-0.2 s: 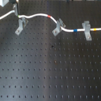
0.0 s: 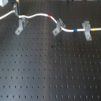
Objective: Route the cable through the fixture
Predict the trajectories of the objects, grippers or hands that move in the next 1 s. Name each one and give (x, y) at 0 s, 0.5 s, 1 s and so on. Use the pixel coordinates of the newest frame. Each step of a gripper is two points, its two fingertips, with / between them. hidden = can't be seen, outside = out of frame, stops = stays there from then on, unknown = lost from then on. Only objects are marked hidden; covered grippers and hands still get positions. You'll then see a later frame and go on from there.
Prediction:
robot gripper: (17, 16)/(19, 15) (19, 17)/(21, 17) (20, 18)/(22, 17)

